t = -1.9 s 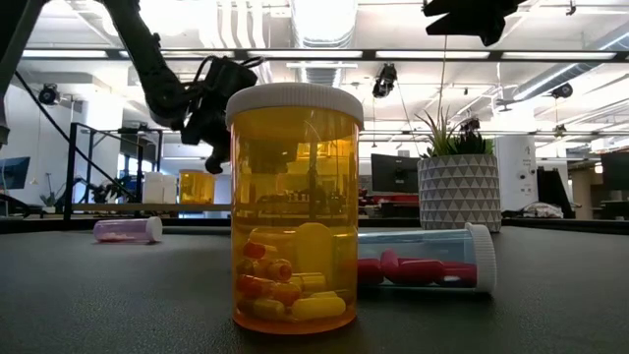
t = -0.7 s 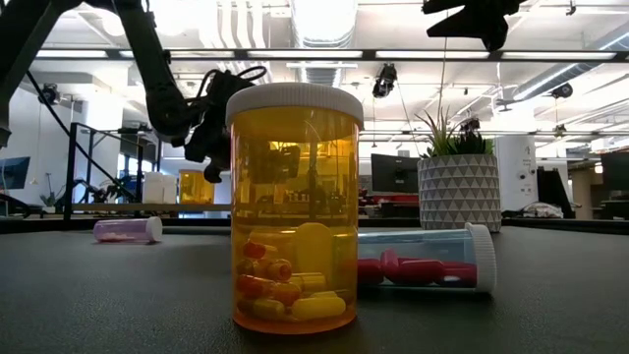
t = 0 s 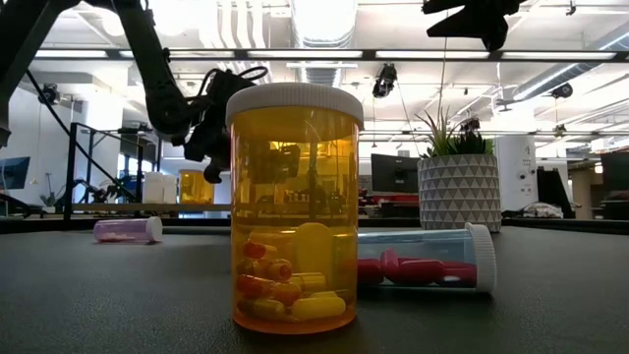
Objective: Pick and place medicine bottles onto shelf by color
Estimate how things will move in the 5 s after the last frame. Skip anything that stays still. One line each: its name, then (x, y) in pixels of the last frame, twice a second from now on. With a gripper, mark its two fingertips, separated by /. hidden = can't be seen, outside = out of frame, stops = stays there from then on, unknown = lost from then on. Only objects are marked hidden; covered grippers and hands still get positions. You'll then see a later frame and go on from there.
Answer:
left gripper: (272, 176)/(288, 174) (272, 176)/(288, 174) (265, 185)/(293, 181) (265, 176)/(294, 172) (263, 160)/(293, 155) (269, 131)/(299, 123) (293, 99)/(319, 89) (264, 102)/(278, 90) (165, 153)/(162, 142) (135, 211)/(137, 204) (141, 238)/(154, 231)

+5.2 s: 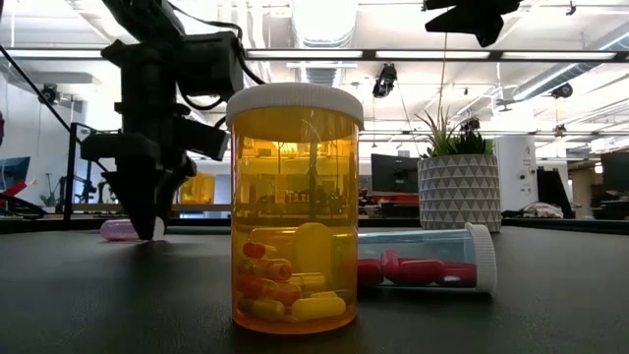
purple pill bottle: (133, 229) (183, 207) (255, 171) (283, 153) (276, 165) (278, 181) (279, 183) stops
left gripper: (146, 241)/(157, 233) (205, 211)/(212, 204) (264, 167)/(275, 161) (278, 147)/(294, 143) (270, 157)/(285, 154) (271, 173)/(286, 170) (272, 174)/(287, 172) stops

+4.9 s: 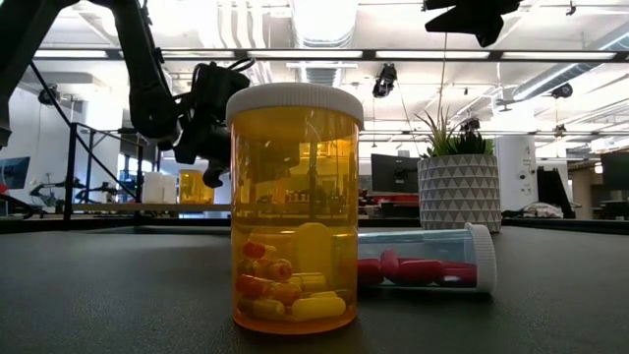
left gripper: (272, 177)/(288, 175) (272, 178)/(288, 176) (271, 179)/(288, 177) (271, 179)/(288, 177) (269, 179)/(289, 177) (267, 179)/(291, 176) (265, 168)/(292, 163) (269, 113)/(290, 104) (273, 58)/(289, 44) outside outside

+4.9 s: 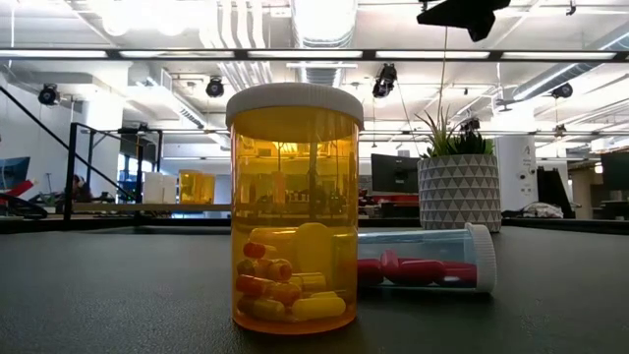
blue pill bottle: hidden hidden hidden hidden hidden hidden hidden hidden hidden (402, 168) (357, 179)
right gripper: (417, 20)/(418, 0) outside outside outside outside outside outside outside outside (397, 143)/(423, 144) (354, 160)/(369, 160)

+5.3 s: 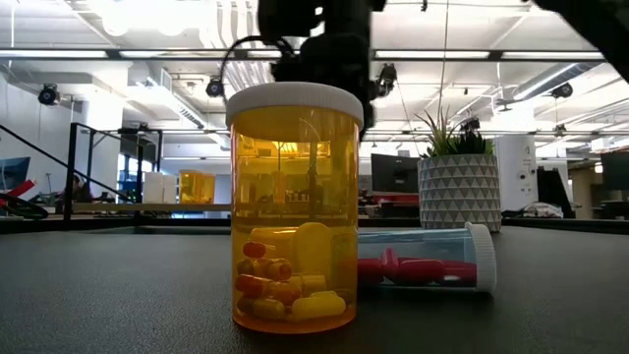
blue pill bottle: (323, 187) (316, 205) (317, 209) (317, 210) (317, 210) (317, 210) (317, 210) (317, 210) (317, 210) (317, 210) (319, 205)
left gripper: outside outside outside outside outside outside (301, 126)/(332, 114) (303, 149)/(331, 139) (305, 179)/(330, 170) (310, 197)/(329, 192) (313, 193)/(329, 189)
right gripper: (321, 173)/(329, 173) (314, 192)/(319, 190) (316, 197)/(320, 194) (316, 181)/(321, 178) (337, 122)/(345, 119) (395, 62)/(405, 55) (464, 77)/(471, 72) (478, 84)/(479, 78) (478, 90)/(472, 81) stops

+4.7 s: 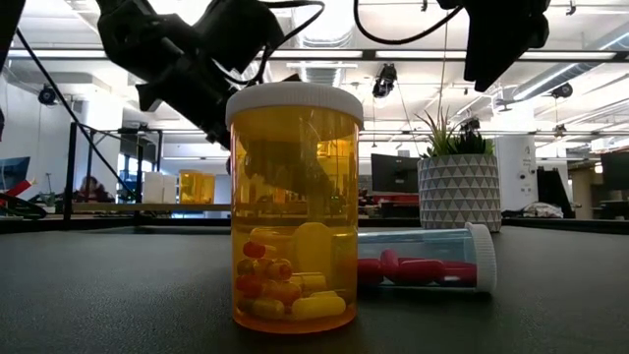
blue pill bottle: (317, 210) (320, 202) (297, 195) (273, 189) (254, 185) stops
left gripper: (312, 197)/(328, 193) (313, 191)/(330, 186) (290, 186)/(306, 182) (266, 182)/(281, 177) (246, 179)/(261, 175) (245, 182)/(262, 177) (242, 181)/(263, 175) (241, 173)/(263, 166) (239, 164)/(263, 157) (239, 109)/(257, 92) (263, 57)/(272, 31)
right gripper: (478, 92)/(469, 82) (478, 92)/(469, 82) (478, 92)/(469, 82) (478, 92)/(469, 82) (478, 92)/(469, 82) (478, 92)/(469, 82) (478, 92)/(469, 82) (478, 92)/(469, 82) (478, 92)/(469, 82) (514, 83)/(504, 63) outside

